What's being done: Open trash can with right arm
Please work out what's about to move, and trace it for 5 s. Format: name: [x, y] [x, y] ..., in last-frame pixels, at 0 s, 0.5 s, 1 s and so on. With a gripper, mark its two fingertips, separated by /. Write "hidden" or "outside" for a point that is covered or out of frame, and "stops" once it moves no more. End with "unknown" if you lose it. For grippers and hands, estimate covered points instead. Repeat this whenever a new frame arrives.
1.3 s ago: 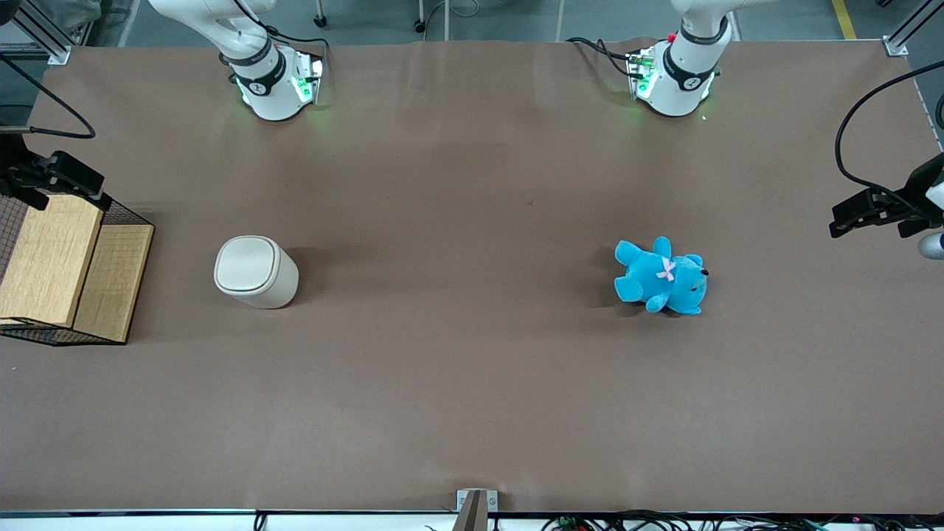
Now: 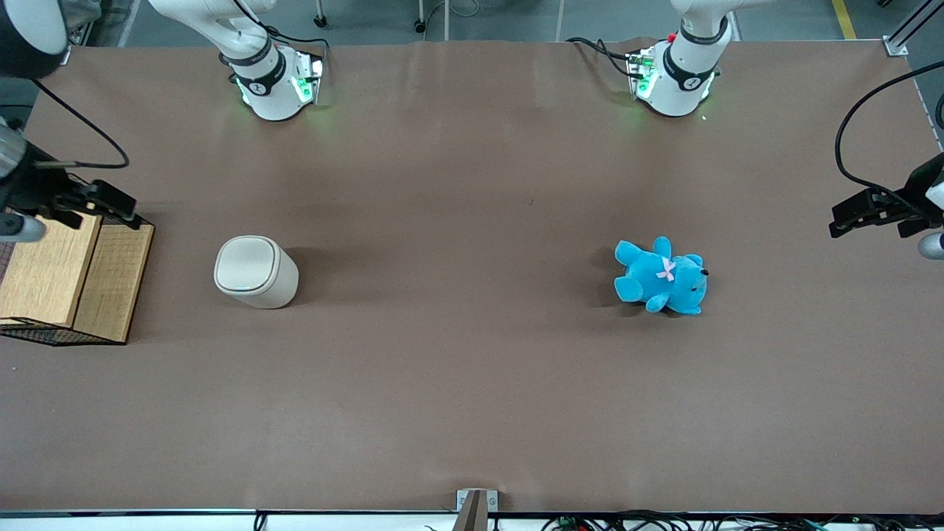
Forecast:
gripper: [84, 225]/[139, 225] [164, 241]/[189, 240] [213, 243]/[214, 243] [239, 255]/[240, 255] [249, 261]/[249, 261] [257, 261]/[258, 261] [260, 261]/[261, 261] [260, 262]/[260, 262] [219, 253]/[234, 252] [140, 264]/[194, 260] [59, 228]/[122, 225]

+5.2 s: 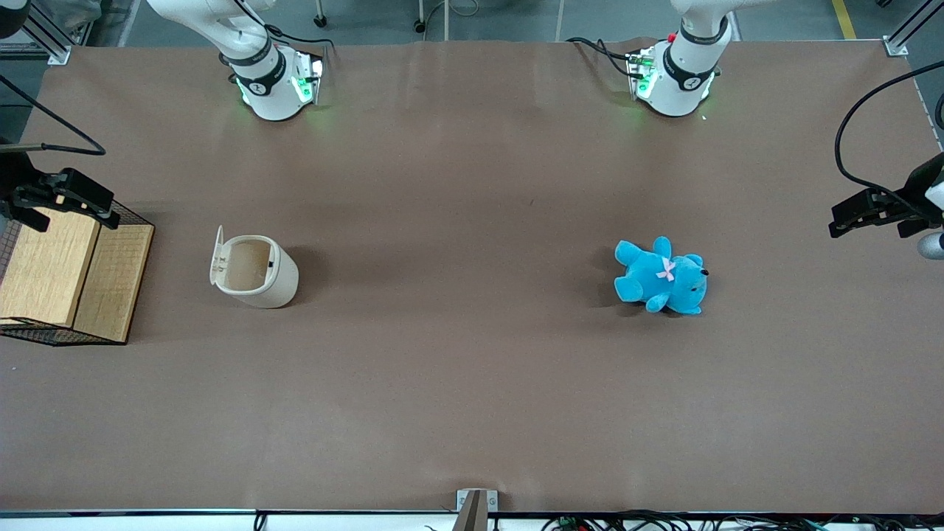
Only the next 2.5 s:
gripper: [52, 227]/[116, 224] [53, 230]/[117, 227] [33, 231]/[97, 229] [38, 230]/[103, 228] [45, 230]/[108, 227] [52, 231]/[115, 228]

